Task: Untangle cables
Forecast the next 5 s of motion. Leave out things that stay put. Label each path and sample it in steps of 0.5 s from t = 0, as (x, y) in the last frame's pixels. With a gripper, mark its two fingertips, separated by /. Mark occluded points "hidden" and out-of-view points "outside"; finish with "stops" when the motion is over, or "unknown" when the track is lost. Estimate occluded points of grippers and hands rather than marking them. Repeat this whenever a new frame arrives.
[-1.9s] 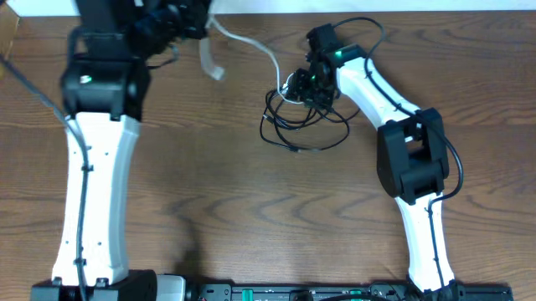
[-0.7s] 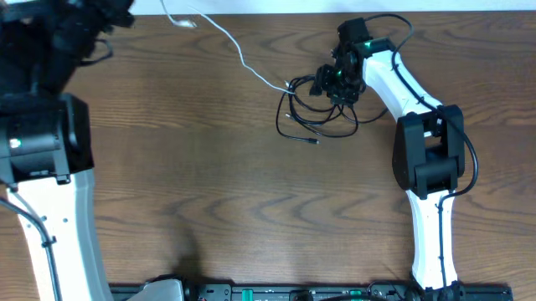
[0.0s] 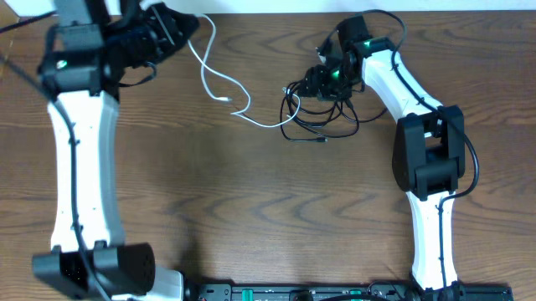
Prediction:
white cable: (233, 87) (231, 104) (231, 104) (231, 104) (230, 104) (236, 101) (244, 93) (280, 88) (301, 85) (304, 88) (341, 73)
robot's left gripper: (198, 26)/(199, 25) (198, 53)/(199, 53) (195, 54)/(197, 53) (195, 54)/(197, 53) (195, 54)/(197, 54) (195, 54)/(197, 54) (228, 58)/(229, 58) (271, 41)/(272, 41) (293, 42)/(294, 41) (293, 42)/(294, 41) (276, 54)/(296, 39)
robot's right gripper: (298, 93)/(315, 97) (283, 109)/(296, 111) (295, 107)/(303, 109) (292, 111)/(295, 112) (292, 112)/(292, 112) (314, 77)/(314, 77) (270, 74)/(270, 74) (304, 61)/(306, 62) (292, 70)/(299, 69) (289, 78)/(292, 77) (344, 35)/(344, 35)

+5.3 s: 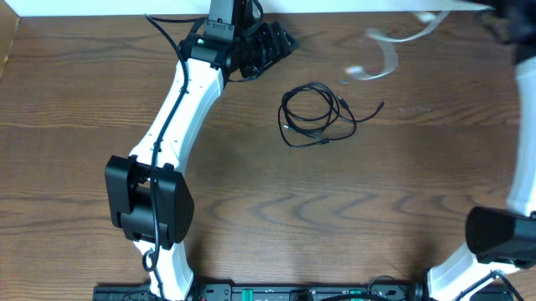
white cable: (394, 43) (460, 51) (513, 57) (512, 61) stops
long black cable: (308, 115) (308, 115) (308, 115) (308, 115) (308, 115) (308, 115) (308, 115) (308, 115) (309, 115) (314, 111) (307, 104)
robot's left gripper: (275, 57)/(296, 44) (274, 57)/(296, 45) (272, 56)/(294, 44) (271, 57)/(293, 44) (274, 57)/(297, 46) (267, 68)/(292, 64) (255, 93)/(281, 94) (273, 109)/(290, 105) (296, 128)/(312, 120) (309, 129)/(312, 128) (304, 117)/(305, 116)
robot's right gripper: outside outside outside outside (513, 30)/outside (516, 4)/outside (388, 55)/(415, 59) (380, 59)/(404, 62) (383, 63)/(406, 66) (380, 72)/(404, 75) (374, 70)/(399, 73)

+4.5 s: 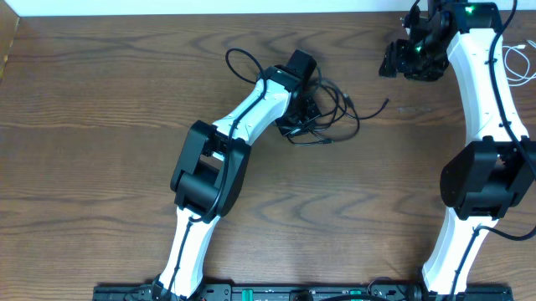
long black cable: (314, 111) (307, 104) (300, 96) (293, 89) (290, 87) (279, 86) (262, 84) (254, 82) (252, 81) (264, 72) (284, 75)
short black cable: (333, 111) (326, 106) (318, 101) (310, 95) (304, 92) (294, 91) (277, 88) (268, 86) (266, 87) (312, 79) (368, 82)
robot's left gripper: (309, 129)/(312, 128) (304, 117)/(305, 116) (309, 77)/(310, 77) (287, 58)/(288, 58) (291, 53)/(292, 53) (266, 49)/(267, 48) (254, 42)/(255, 41) (258, 42)/(259, 40) (255, 42)/(255, 41) (196, 61)/(198, 61) (169, 62)/(170, 62)
robot's right gripper: (380, 72)/(404, 75) (374, 70)/(399, 73) (338, 60)/(359, 60) (323, 68)/(340, 67) (307, 65)/(324, 65) (276, 57)/(297, 65) (260, 53)/(279, 61) (245, 60)/(259, 68) (250, 74)/(250, 74) (324, 70)/(324, 70) (404, 81)/(404, 81)

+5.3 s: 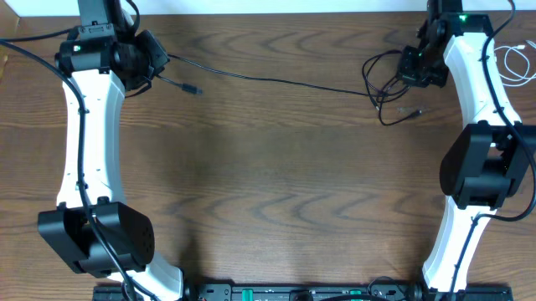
long black cable: (293, 83) (266, 80) (236, 95) (221, 110) (202, 99) (221, 107) (237, 109) (278, 109) (296, 125) (299, 132) (301, 139)
short black cable: (391, 89) (384, 92) (380, 101) (374, 108) (372, 106) (360, 99) stops
robot's left gripper: (157, 63)/(159, 62) (119, 39)/(121, 38) (82, 35)/(84, 34) (42, 36)/(43, 34) outside/(0, 44) (123, 34)/(125, 33) (162, 61)/(164, 60) (290, 92)/(291, 92) (346, 132)/(367, 145) (335, 114)/(364, 127) (259, 100)/(296, 95)
robot's right gripper: (406, 81)/(406, 81) (386, 78)/(386, 78) (362, 75)/(390, 81) (360, 86)/(391, 95) (366, 72)/(397, 81) (327, 65)/(356, 67) (317, 98)/(340, 101) (349, 71)/(373, 78) (372, 67)/(395, 78) (358, 67)/(383, 73) (333, 62)/(360, 60)

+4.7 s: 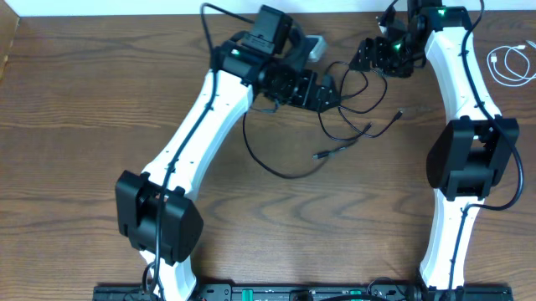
long black cable: (300, 135) (301, 142) (301, 144) (301, 144) (302, 144) (303, 143) (303, 139) (300, 126) (297, 115) stops
robot's left gripper: (308, 93)/(340, 102) (207, 92)/(241, 75) (177, 107)/(207, 84) (213, 158)/(231, 145) (237, 160)/(254, 152) (251, 152)/(260, 147) (261, 116)/(263, 115) (257, 94)/(258, 93) (252, 95)/(253, 94) (252, 96)/(253, 95) (243, 92)/(244, 91)
robot's right gripper: (351, 66)/(376, 72) (303, 71)/(329, 61) (299, 98)/(319, 88) (299, 100)/(313, 91) (300, 100)/(313, 92) (300, 105)/(312, 98) (295, 115)/(298, 114) (278, 113)/(283, 112) (274, 115)/(289, 106) (288, 114)/(304, 104) (295, 96)/(317, 84)

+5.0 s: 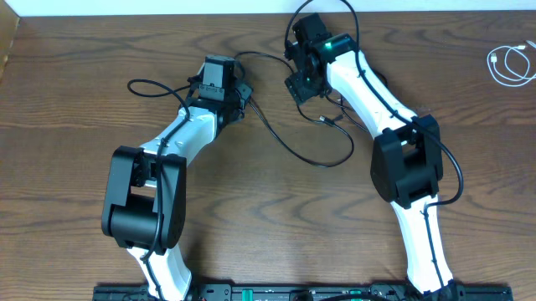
long black cable: (296, 112) (296, 108) (295, 104) (291, 110) (291, 110) (291, 109) (296, 107) (301, 106) (308, 112) (310, 117) (310, 119)
robot's left gripper: (243, 92)/(244, 91) (248, 93)/(249, 92) (240, 90)/(241, 89) (244, 89)/(245, 88) (245, 89)/(246, 88) (244, 96)/(247, 92) (242, 110)/(252, 99) (215, 82)/(229, 71) (215, 94)/(230, 84) (215, 98)/(230, 89) (225, 116)/(241, 108)
robot's right gripper: (295, 96)/(317, 84) (288, 107)/(307, 96) (283, 126)/(298, 112) (274, 139)/(288, 124) (276, 136)/(288, 122) (283, 131)/(288, 126) (290, 124)/(290, 124) (291, 117)/(291, 117) (325, 50)/(325, 50) (351, 37)/(353, 36) (323, 63)/(334, 60)

